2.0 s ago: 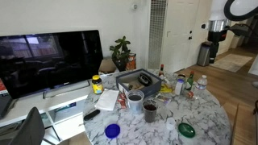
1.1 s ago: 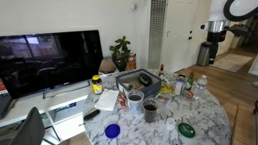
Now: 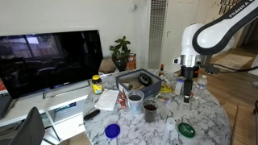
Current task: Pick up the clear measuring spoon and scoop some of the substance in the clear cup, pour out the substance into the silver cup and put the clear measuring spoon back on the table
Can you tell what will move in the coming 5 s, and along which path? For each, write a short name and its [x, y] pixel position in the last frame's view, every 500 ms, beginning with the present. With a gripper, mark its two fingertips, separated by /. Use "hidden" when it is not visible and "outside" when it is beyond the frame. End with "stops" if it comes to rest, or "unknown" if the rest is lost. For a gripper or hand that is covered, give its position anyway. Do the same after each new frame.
clear measuring spoon: [172, 125] [172, 125] [172, 125] [172, 125] [172, 125] [172, 125] [172, 125] [173, 122] [177, 116] [180, 111] [177, 107]
gripper: [187, 96]/[187, 102] [188, 107]/[187, 112] [189, 124]/[184, 128] [191, 129]/[182, 131] [187, 131]/[176, 132] [180, 134]/[173, 133] [177, 134]/[174, 134] [177, 133]/[176, 133] [192, 133]/[191, 133] [197, 122]/[197, 122] [189, 109]/[189, 109]

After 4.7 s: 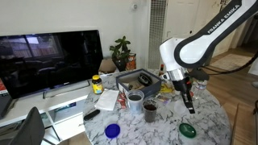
clear measuring spoon: [182, 108] [172, 106] [162, 104] [154, 103] [153, 104] [152, 105] [151, 106] [151, 108] [152, 109] stops
gripper: [193, 112]/[193, 113] [188, 109]/[188, 109] [173, 107]/[173, 107] [163, 105]/[163, 106] [160, 103]/[160, 104] [162, 106]/[162, 106] [162, 105]/[162, 106] [161, 106]/[161, 106] [163, 103]/[163, 104] [165, 106]/[166, 107] [164, 106]/[164, 107]

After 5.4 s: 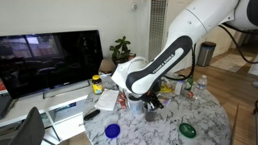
clear measuring spoon: [152, 107] [153, 107] [153, 107] [151, 103] [151, 97] [153, 84] [154, 71] [149, 64] [143, 63] [140, 64] [138, 66]
gripper: [162, 106]/[162, 107] [162, 106]/[162, 107] [162, 107]/[162, 107] [160, 104]/[160, 105] [160, 99]/[160, 100] [163, 88]/[163, 88] [164, 76]/[164, 76] [159, 70]/[160, 70] [152, 67]/[152, 67] [149, 67]/[149, 68] [147, 69]/[146, 69]

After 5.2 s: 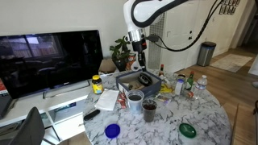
clear measuring spoon: [137, 67] [137, 74] [137, 79] [136, 79] [135, 78] [138, 72] [144, 68] [154, 74] [156, 75] [163, 82] [170, 90]
gripper: [145, 71]/[145, 71] [145, 76]/[145, 77] [145, 80]/[145, 81] [144, 80]/[144, 80] [143, 78]/[143, 79] [145, 74]/[145, 75] [151, 70]/[151, 71] [162, 78]/[163, 78] [164, 79]/[164, 79] [170, 84]/[170, 84] [182, 93]/[183, 92]

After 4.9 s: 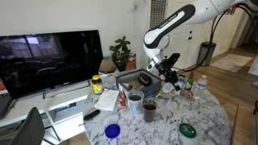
clear measuring spoon: [170, 88] [172, 93] [166, 101] [165, 106] [166, 108] [165, 112] [165, 117] [164, 120] stops
gripper: [179, 90]/[180, 90] [182, 95]/[183, 95] [174, 103]/[174, 103] [174, 109]/[174, 109] [172, 108]/[174, 109] [167, 98]/[171, 101] [165, 98]/[168, 103] [163, 101]/[166, 106] [162, 91]/[164, 96] [162, 77]/[165, 82] [164, 70]/[167, 74]

